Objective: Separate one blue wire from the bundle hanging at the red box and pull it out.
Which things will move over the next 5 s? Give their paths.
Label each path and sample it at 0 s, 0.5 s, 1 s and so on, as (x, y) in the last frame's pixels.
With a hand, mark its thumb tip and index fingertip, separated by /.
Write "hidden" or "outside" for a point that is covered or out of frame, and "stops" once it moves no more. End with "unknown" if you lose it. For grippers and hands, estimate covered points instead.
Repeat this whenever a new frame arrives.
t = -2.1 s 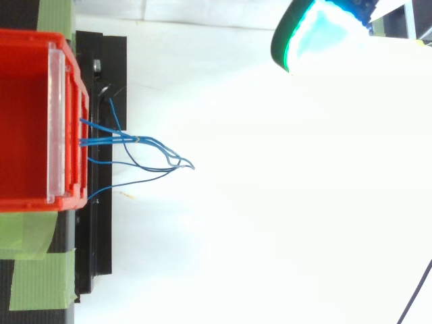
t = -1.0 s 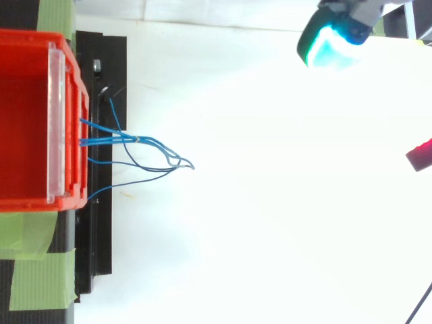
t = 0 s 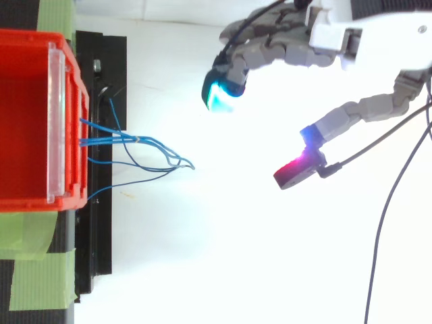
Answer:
robot hand: (267, 168)/(217, 114) (255, 169)/(199, 113) (243, 170)/(181, 113) (230, 171)/(163, 112) (203, 166)/(143, 111) (184, 178)/(129, 127) (175, 183)/(124, 135) (166, 181)/(119, 138) (162, 179)/(123, 141) (160, 179)/(134, 145) (159, 176)/(141, 146)

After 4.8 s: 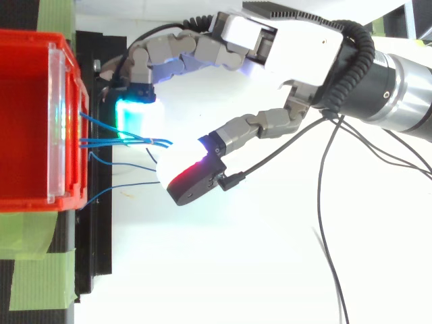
blue wire bundle: (142, 151) (145, 151) (147, 152) (149, 152) (153, 152) (153, 151) (152, 153) (159, 156) (167, 155) (179, 155) (154, 159)
robot hand: (160, 179)/(139, 146) (157, 173)/(143, 147) (155, 168)/(146, 148) (156, 167)/(146, 149) (156, 163)/(144, 149) (156, 162)/(143, 152) (156, 165)/(143, 156) (156, 166)/(144, 158) stops

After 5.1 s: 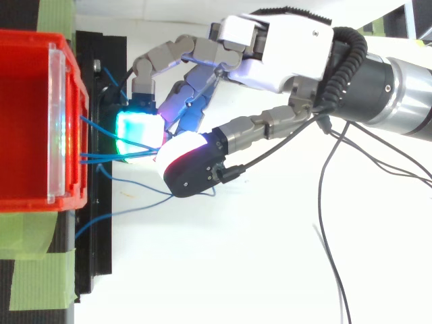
blue wire bundle: (149, 160) (153, 158) (157, 157) (164, 155) (183, 153) (187, 150) (191, 150) (195, 149) (205, 154) (213, 154) (214, 155)
robot hand: (159, 167)/(145, 160) (158, 167)/(145, 160) (158, 167)/(145, 160) (158, 166)/(145, 160) (157, 160)/(145, 159) (157, 157)/(146, 159) (162, 155)/(152, 158) (169, 152)/(159, 156) (186, 162)/(177, 165) (201, 165)/(192, 167) (203, 167)/(194, 167)

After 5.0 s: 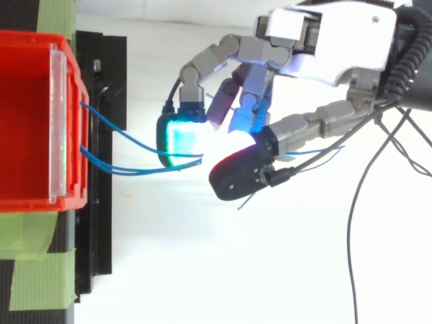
blue wire bundle: (214, 155) (214, 153) (213, 151) (212, 148) (209, 145) (207, 142) (205, 134) (203, 121) (206, 119) (205, 116) (204, 113)
robot hand: (203, 167)/(194, 167) (203, 167)/(196, 167) (209, 175)/(197, 167) (210, 171)/(199, 165) (210, 164)/(200, 163) (210, 157)/(201, 160) (209, 142)/(203, 148) (204, 119)/(199, 126) (202, 115)/(201, 123) (204, 123)/(200, 123) (207, 130)/(199, 123)

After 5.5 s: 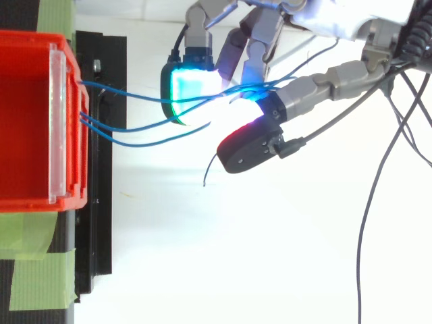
blue wire bundle: (203, 109) (195, 113) (198, 113) (201, 112) (204, 112) (202, 113) (198, 114) (195, 116) (197, 116) (203, 117) (198, 117)
robot hand: (209, 137)/(198, 123) (211, 134)/(199, 123) (205, 115)/(200, 124) (204, 113)/(201, 123) (203, 116)/(202, 123) (204, 119)/(202, 123) (206, 123)/(201, 123) (209, 128)/(200, 123) (207, 125)/(200, 123) (203, 117)/(201, 124) (209, 131)/(201, 124)

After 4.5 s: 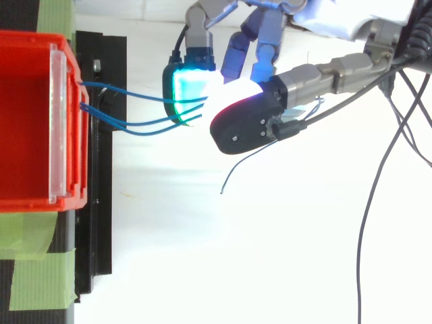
blue wire bundle: (203, 117) (198, 117) (194, 118) (192, 116) (201, 116) (199, 116) (184, 112) (185, 114) (199, 117) (197, 117) (190, 115)
robot hand: (203, 117)/(201, 124) (209, 131)/(201, 124) (215, 145)/(202, 125) (212, 129)/(203, 126) (205, 118)/(205, 126) (203, 119)/(205, 126) (215, 146)/(203, 126) (215, 132)/(200, 127) (206, 120)/(203, 126) (203, 118)/(205, 126) (208, 133)/(205, 125)

